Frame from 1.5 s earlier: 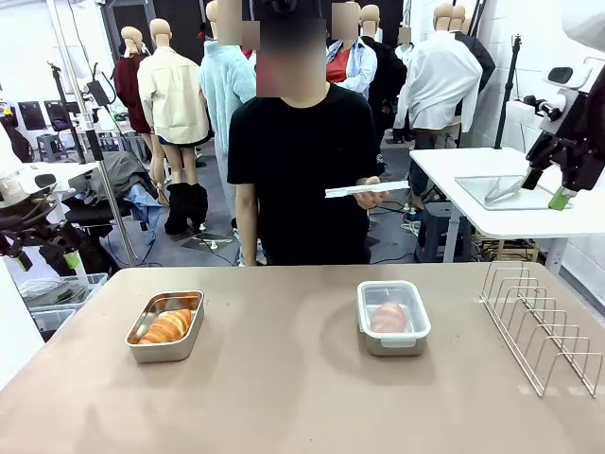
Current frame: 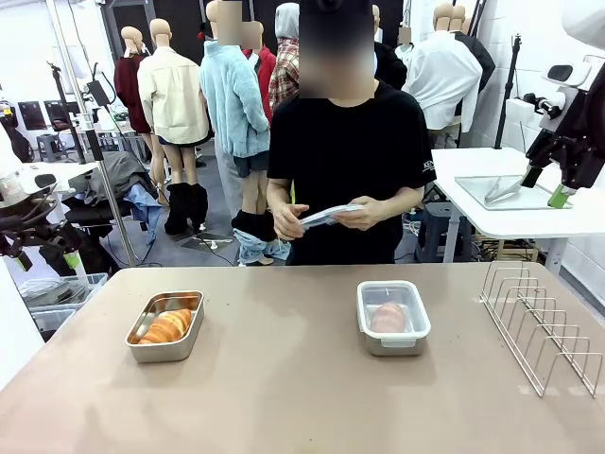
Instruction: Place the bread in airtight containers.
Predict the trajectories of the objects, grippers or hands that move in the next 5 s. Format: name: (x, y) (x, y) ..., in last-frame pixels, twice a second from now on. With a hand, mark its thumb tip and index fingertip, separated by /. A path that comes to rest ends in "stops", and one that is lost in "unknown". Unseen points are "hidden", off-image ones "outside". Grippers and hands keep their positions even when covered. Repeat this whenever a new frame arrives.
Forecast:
clear plastic snap lid: (328, 216) (264, 236) (197, 269) (164, 318) (164, 319) (171, 316) stops
human hand on the left: (308, 207)/(303, 231) (240, 232)/(242, 244) (173, 265)/(159, 275) (141, 312)/(121, 320) (136, 311)/(112, 344) (147, 310)/(131, 339) (152, 319)/(137, 337) (172, 331)/(155, 345) (203, 315)/(188, 327) (236, 293)/(223, 302) (269, 270)/(258, 277)
human hand on the right: (349, 202)/(332, 217) (285, 229)/(277, 244) (225, 257)/(230, 273) (193, 305)/(205, 322) (181, 311)/(190, 325) (179, 311)/(178, 324) (171, 307)/(174, 317) (186, 288)/(177, 295) (239, 279)/(233, 286) (301, 272)/(303, 280) (363, 266)/(372, 274)

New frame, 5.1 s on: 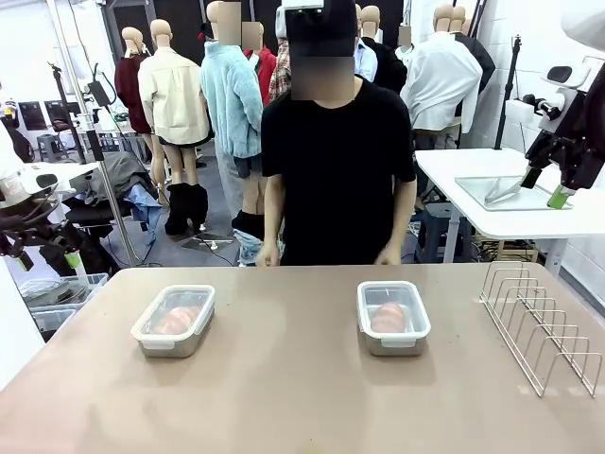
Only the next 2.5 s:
human hand on the left: (275, 266)/(265, 272) (273, 278)/(267, 290) (264, 281)/(258, 294) (269, 281)/(264, 295) (277, 280)/(272, 293) (283, 279)/(278, 292)
human hand on the right: (375, 265)/(386, 273) (385, 275)/(389, 288) (378, 276)/(382, 290) (380, 276)/(386, 289) (385, 277)/(390, 290) (389, 278)/(394, 291)

